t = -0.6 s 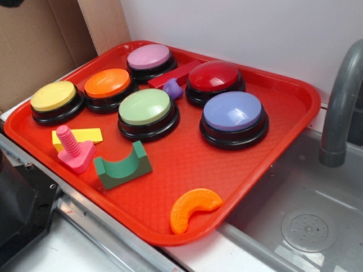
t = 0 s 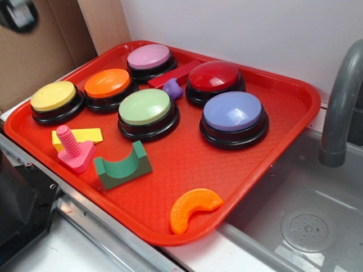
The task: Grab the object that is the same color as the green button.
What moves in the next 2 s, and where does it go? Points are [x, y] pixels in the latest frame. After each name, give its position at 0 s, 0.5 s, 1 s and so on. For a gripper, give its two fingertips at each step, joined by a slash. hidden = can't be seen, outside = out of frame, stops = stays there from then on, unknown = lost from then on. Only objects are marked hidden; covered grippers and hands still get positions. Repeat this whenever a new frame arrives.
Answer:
robot's right gripper: outside/[25, 22] [65, 78]/[90, 103] [90, 130]/[116, 157] [102, 166]/[123, 194] [104, 173]/[120, 195]

